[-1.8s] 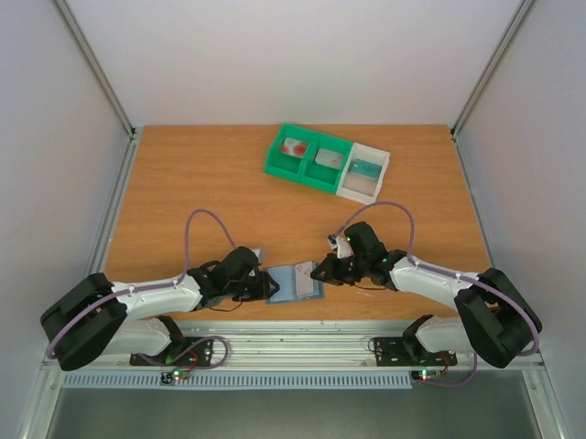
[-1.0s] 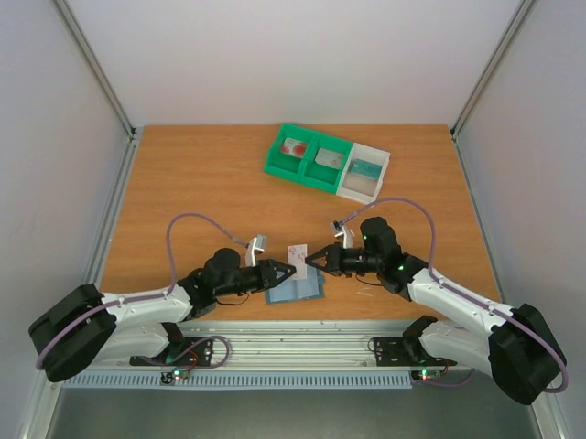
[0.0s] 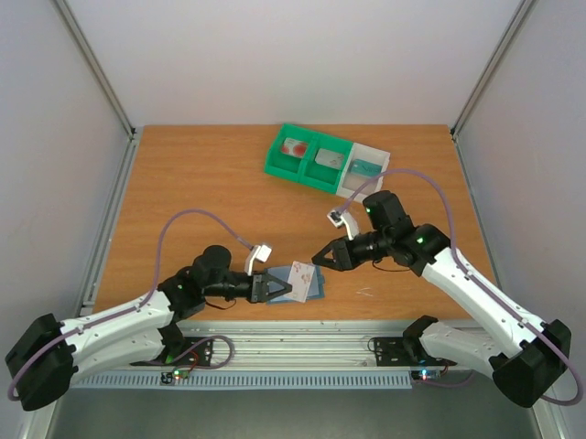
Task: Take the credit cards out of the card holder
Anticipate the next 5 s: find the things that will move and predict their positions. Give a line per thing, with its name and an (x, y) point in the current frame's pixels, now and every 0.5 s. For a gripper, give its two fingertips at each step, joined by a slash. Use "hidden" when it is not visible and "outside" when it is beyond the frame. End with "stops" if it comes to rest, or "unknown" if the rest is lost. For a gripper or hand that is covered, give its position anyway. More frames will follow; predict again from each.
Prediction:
white patterned credit card: (299, 282) (297, 289) (294, 297) (293, 299) (292, 293) (299, 255) (316, 217) (326, 179) (327, 161) stops
robot's left gripper: (292, 289)/(292, 289) (289, 300)/(289, 300) (284, 303)/(284, 303) (284, 304)/(284, 304) (276, 293)/(282, 302) (252, 276)/(274, 288) (242, 273)/(268, 282) (236, 272)/(265, 278) stops
robot's right gripper: (313, 261)/(316, 255) (303, 279)/(305, 272) (301, 284)/(301, 279) (300, 283)/(300, 282) (299, 281)/(299, 281) (306, 245)/(306, 245) (324, 206)/(324, 206) (334, 172)/(334, 172) (333, 151)/(333, 151) (333, 147)/(333, 147) (336, 147)/(336, 147)

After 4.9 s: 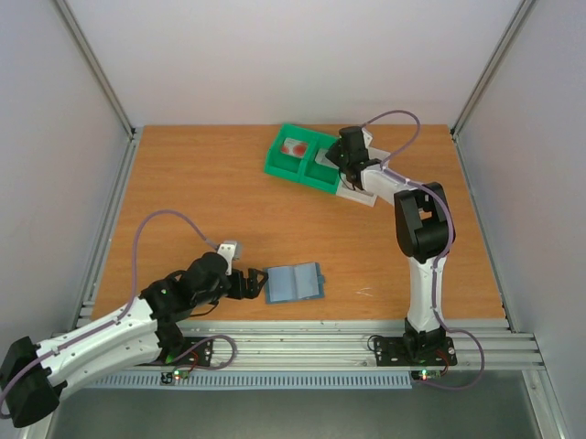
robot's left gripper: (240, 272)/(268, 276) (239, 271)/(267, 275) (239, 272)/(268, 276) (239, 276)/(267, 279) (257, 283)/(279, 284) (266, 281)/(280, 277) (258, 277)/(273, 272) (243, 281)/(258, 276) (250, 283)/(263, 277) (256, 282)/(268, 276) (259, 284)/(270, 278)
robot's right gripper: (336, 146)/(336, 146) (336, 148)/(336, 148) (335, 144)/(339, 145) (330, 149)/(336, 150) (329, 162)/(335, 164) (319, 223)/(325, 223) (293, 267)/(298, 265) (276, 283)/(281, 281) (279, 280)/(285, 278) (284, 280)/(284, 280) (284, 280)/(284, 280)

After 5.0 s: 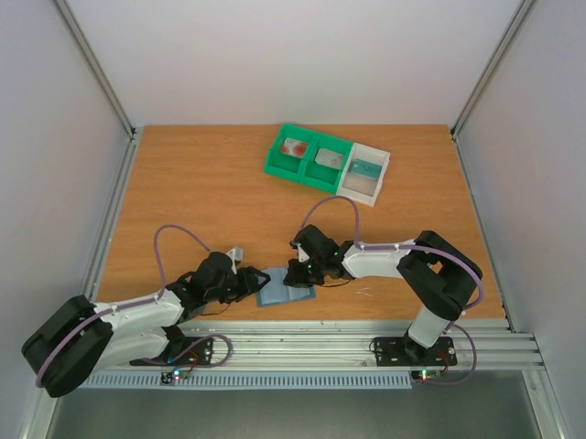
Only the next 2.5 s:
robot's left gripper: (259, 284)/(270, 279) (272, 278)/(275, 277) (277, 275)/(277, 275) (265, 269)/(275, 265) (226, 249)/(253, 246) (200, 240)/(229, 246)
robot's right gripper: (284, 280)/(284, 280) (284, 280)/(284, 280) (285, 281)/(285, 281) (295, 268)/(302, 264) (319, 249)/(348, 231) (343, 246)/(376, 230)

